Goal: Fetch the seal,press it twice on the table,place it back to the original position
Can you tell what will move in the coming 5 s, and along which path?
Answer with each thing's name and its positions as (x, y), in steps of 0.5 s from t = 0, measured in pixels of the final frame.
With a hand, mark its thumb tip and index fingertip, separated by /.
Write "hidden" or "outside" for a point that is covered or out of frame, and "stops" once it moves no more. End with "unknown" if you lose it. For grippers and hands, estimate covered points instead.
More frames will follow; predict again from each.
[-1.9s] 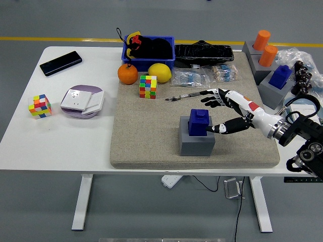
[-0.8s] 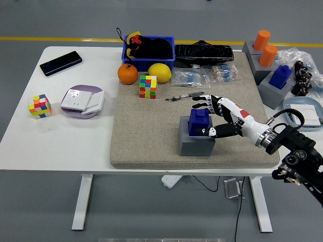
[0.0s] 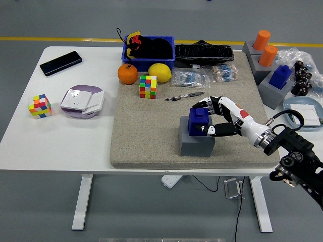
blue square seal: (198, 122) (201, 109) (222, 107) (235, 113) (236, 123) (233, 115) (213, 110) (199, 115) (195, 121) (196, 122) (198, 122)
robot hand: (196, 128)/(193, 107) (199, 114)/(198, 94) (218, 111)/(219, 94) (231, 116)/(232, 100) (233, 126)/(234, 111) (230, 119)/(231, 102) (211, 116)/(211, 96) (196, 121)/(196, 101) (192, 126)/(190, 107) (193, 127)/(191, 108) (195, 126)/(193, 108)

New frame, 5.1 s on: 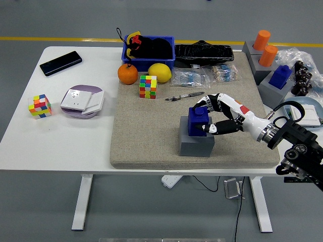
robot hand: (196, 126)/(193, 108) (198, 126)/(195, 108) (196, 126)/(194, 108) (194, 125)/(192, 107) (195, 127)/(193, 109) (196, 128)/(194, 110) (195, 129)/(192, 109) (195, 133)/(190, 104) (198, 131)/(194, 99) (210, 121)/(208, 92) (245, 109)/(247, 89)

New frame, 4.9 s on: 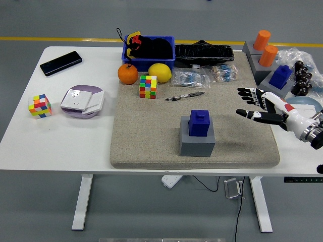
robot hand: (236, 111)/(238, 89) (281, 98)/(283, 89) (299, 96)/(303, 88) (310, 95)/(316, 88) (316, 94)/(322, 87) (319, 93)/(322, 87) (320, 93)/(322, 87) (320, 91)/(322, 86) (320, 91)/(322, 86) outside (321, 93)/(322, 87)

